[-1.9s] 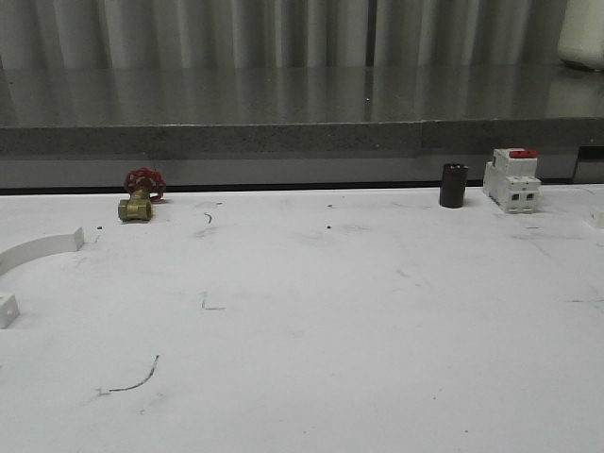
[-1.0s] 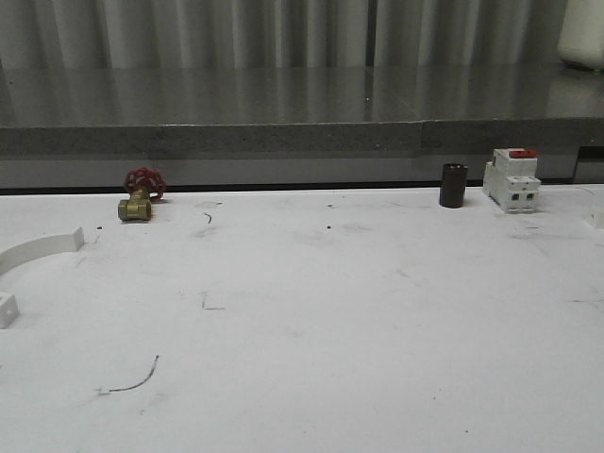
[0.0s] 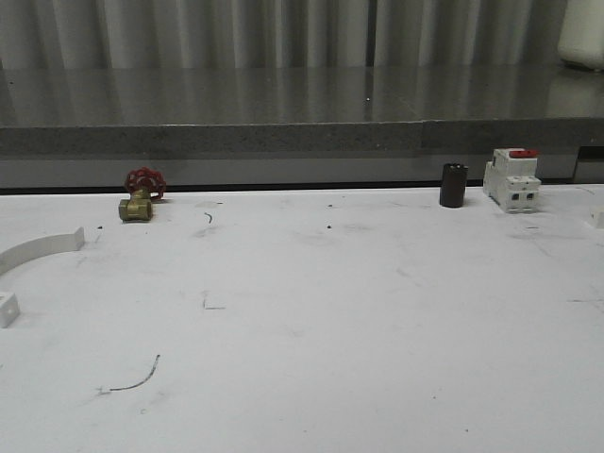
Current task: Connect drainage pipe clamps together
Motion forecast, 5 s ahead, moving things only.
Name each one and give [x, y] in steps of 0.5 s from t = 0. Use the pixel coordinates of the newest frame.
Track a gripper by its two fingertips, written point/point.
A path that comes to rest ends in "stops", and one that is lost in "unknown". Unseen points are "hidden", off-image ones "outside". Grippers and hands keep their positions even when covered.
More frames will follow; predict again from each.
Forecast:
white half-ring pipe clamp: [21, 271] [21, 271] [21, 271] [21, 271] [21, 271] [21, 271] [21, 271] [26, 268] [65, 252] [122, 241] [187, 256]
robot's left gripper: outside outside outside outside outside outside/[6, 261] outside/[8, 293] outside outside [111, 245]/[130, 245] [211, 252]/[230, 249]

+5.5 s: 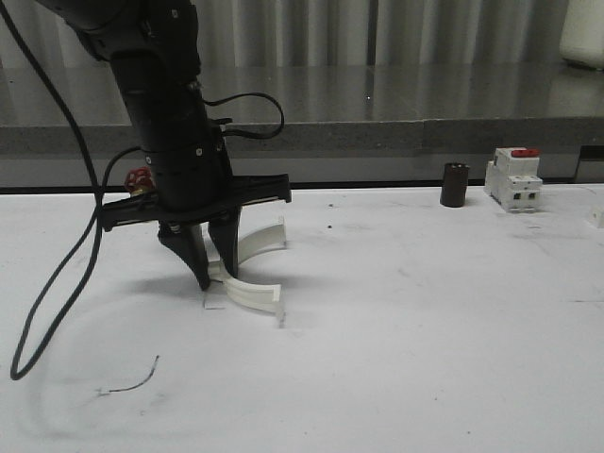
robot's left gripper: [218, 291]/[237, 288] [209, 291]/[254, 285] [199, 206]/[249, 202] [67, 120]/[69, 120] outside outside outside stops

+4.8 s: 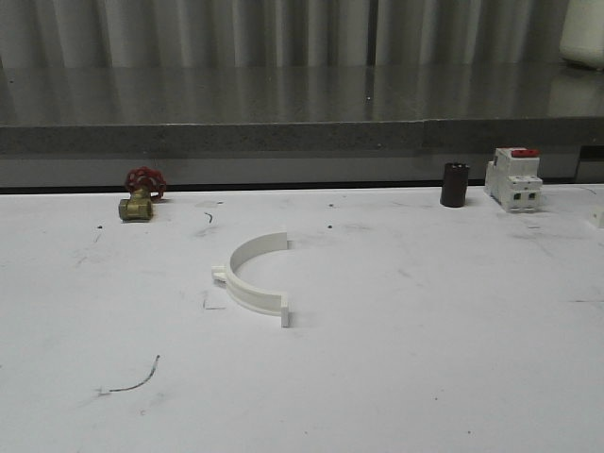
white half-ring pipe clamp: [597, 218] [597, 218] [599, 218] [597, 199] [596, 179] [519, 180] [382, 217] [330, 255] [327, 266] [326, 273] [326, 273]
robot's right gripper: outside outside outside outside outside [560, 195]/[585, 198] [380, 231]/[404, 231] [350, 264]/[373, 265] [347, 278]/[370, 279] stops

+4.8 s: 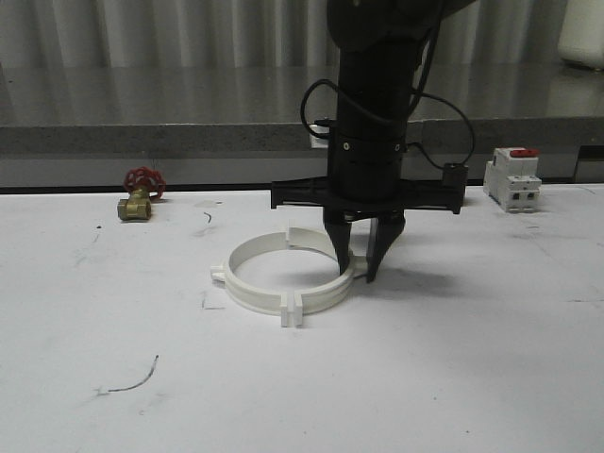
robot's right gripper: [347, 279]/[370, 280] [346, 278]/[369, 280] [345, 278]/[369, 280] [332, 277]/[369, 281] [331, 263]/[369, 267] [358, 181]/[362, 181] [432, 82]/[432, 82] outside outside outside outside

